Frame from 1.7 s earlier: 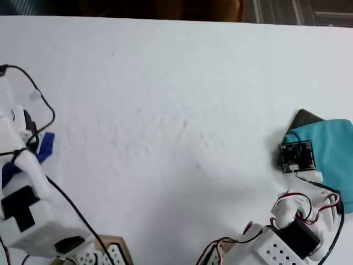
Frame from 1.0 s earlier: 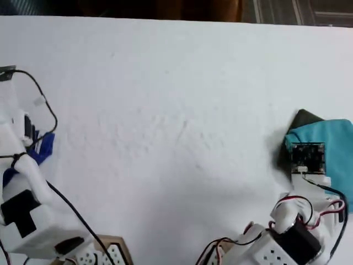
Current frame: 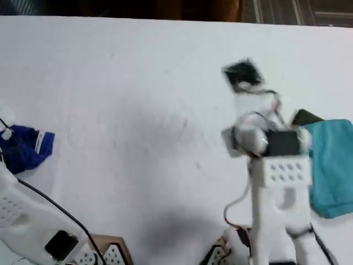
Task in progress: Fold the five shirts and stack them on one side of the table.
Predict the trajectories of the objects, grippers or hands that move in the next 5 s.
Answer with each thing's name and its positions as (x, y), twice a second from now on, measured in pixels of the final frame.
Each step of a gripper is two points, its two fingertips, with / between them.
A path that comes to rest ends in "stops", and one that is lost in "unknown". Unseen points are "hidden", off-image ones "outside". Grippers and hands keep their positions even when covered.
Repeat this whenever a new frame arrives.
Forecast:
red shirt: hidden hidden hidden hidden hidden hidden hidden hidden (80, 121) (95, 125) (96, 125)
left gripper: (2, 160)/(0, 162) outside outside outside outside outside outside outside (136, 124)/(128, 124) (114, 119)/(97, 119) (39, 150)/(20, 152)
right gripper: (232, 135)/(247, 128) (200, 126)/(214, 117) (175, 119)/(188, 109) (175, 119)/(188, 109) (175, 119)/(188, 109) (178, 119)/(191, 109) (194, 118)/(208, 110) (210, 118)/(226, 110) (223, 118)/(239, 111) (214, 124)/(230, 116) (167, 143)/(180, 133)

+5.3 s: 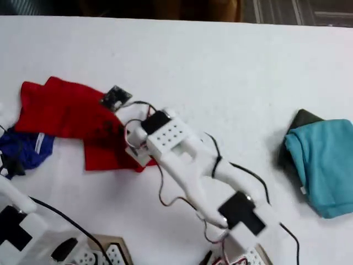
red shirt: (95, 125) (95, 123) (97, 122) (143, 114) (169, 109) (173, 108) (176, 108) (177, 110) (179, 112) stops
left gripper: (24, 174)/(7, 173) (30, 178)/(9, 177) (30, 178)/(9, 177) (30, 178)/(9, 177) (30, 178)/(9, 177) (39, 179)/(17, 178) (50, 179)/(27, 179) (59, 178)/(35, 179) (68, 177)/(44, 178) (84, 178)/(58, 182) (88, 178)/(61, 183)
right gripper: (138, 157)/(151, 147) (151, 126)/(156, 124) (158, 114)/(163, 112) (207, 99)/(212, 98) (232, 90)/(238, 90) (227, 83)/(232, 81) (233, 84)/(241, 82) (251, 91)/(262, 90) (268, 98)/(283, 98) (188, 143)/(203, 136) (170, 158)/(184, 147)

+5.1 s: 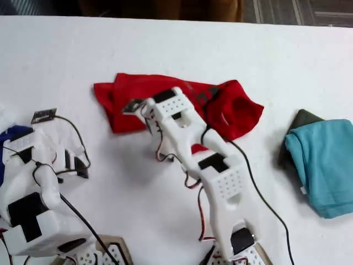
red shirt: (179, 112) (180, 112) (181, 113) (182, 115) (181, 118) (183, 115) (185, 113) (189, 112) (194, 111) stops
left gripper: (88, 178)/(61, 183) (88, 178)/(61, 183) (87, 178)/(61, 183) (88, 177)/(62, 182) (88, 176)/(62, 180) (103, 163)/(80, 164) (119, 149)/(97, 149) (136, 138)/(117, 136) (173, 150)/(157, 146) (187, 148)/(177, 144) (160, 127)/(155, 125)
right gripper: (171, 160)/(185, 147) (176, 151)/(184, 143) (180, 147)/(186, 142) (192, 120)/(198, 116) (211, 75)/(217, 71) (209, 65)/(215, 61) (206, 55)/(213, 52) (211, 52)/(217, 49) (240, 64)/(246, 63) (252, 67)/(258, 67) (251, 70)/(256, 70)

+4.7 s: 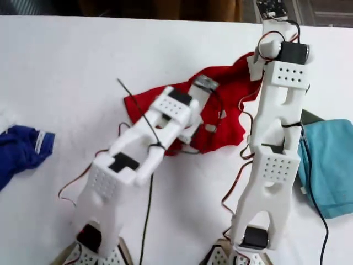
red shirt: (196, 109) (195, 109) (191, 108) (189, 108) (189, 108) (190, 108) (189, 108) (186, 100) (182, 103) (177, 119) (174, 142)
left gripper: (185, 141)/(180, 139) (143, 118)/(138, 116) (127, 109)/(119, 108) (127, 112)/(114, 111) (137, 123)/(124, 118) (141, 127)/(132, 123) (132, 122)/(127, 120) (116, 90)/(111, 90) (82, 73)/(76, 74) (35, 77)/(29, 78) (12, 105)/(9, 107)
right gripper: (252, 67)/(258, 67) (250, 71)/(256, 71) (244, 73)/(249, 72) (240, 72)/(245, 71) (240, 72)/(245, 71) (240, 72)/(245, 71) (240, 72)/(245, 71) (244, 62)/(250, 61) (265, 65)/(274, 62) (295, 83)/(309, 75) (312, 121)/(328, 101)

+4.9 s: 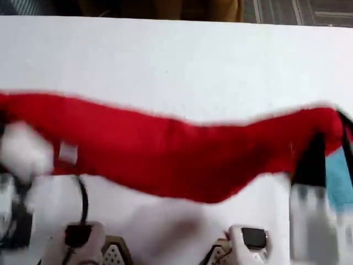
red shirt: (174, 147) (176, 123) (177, 104) (174, 107) (175, 116) (177, 133) (177, 140) (177, 141) stops
left gripper: (3, 112)/(0, 115) (51, 76)/(47, 77) (93, 46)/(87, 47) (101, 48)/(96, 49) (99, 76)/(94, 76) (96, 119)/(91, 118) (93, 133)/(88, 132) (90, 128)/(84, 127) (87, 123)/(81, 122) (91, 111)/(78, 110) (106, 101)/(93, 100)
right gripper: (319, 132)/(336, 110) (284, 75)/(296, 64) (250, 31)/(259, 29) (233, 41)/(239, 40) (232, 62)/(238, 61) (233, 114)/(239, 112) (231, 146)/(239, 143) (227, 165)/(238, 161) (223, 185)/(237, 179) (229, 161)/(244, 153) (234, 125)/(248, 118)

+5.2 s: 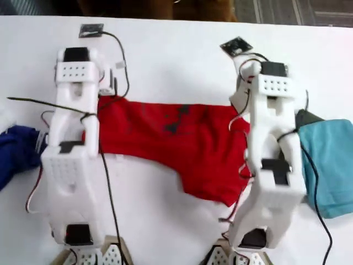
red shirt: (175, 142) (175, 142) (176, 142) (177, 137) (180, 134) (183, 130) stops
left gripper: (116, 99)/(104, 98) (116, 103)/(110, 102) (115, 103)/(109, 103) (106, 102)/(100, 102) (102, 97)/(95, 98) (97, 92)/(89, 94) (96, 90)/(87, 92) (106, 99)/(98, 100) (115, 108)/(109, 108) (101, 109)/(95, 109) (93, 110)/(87, 110)
right gripper: (234, 111)/(249, 105) (221, 108)/(232, 103) (217, 107)/(222, 105) (226, 102)/(231, 99) (229, 99)/(235, 97) (232, 96)/(239, 94) (234, 94)/(240, 92) (226, 96)/(233, 94) (219, 98)/(225, 96) (228, 97)/(234, 94) (233, 96)/(239, 93)

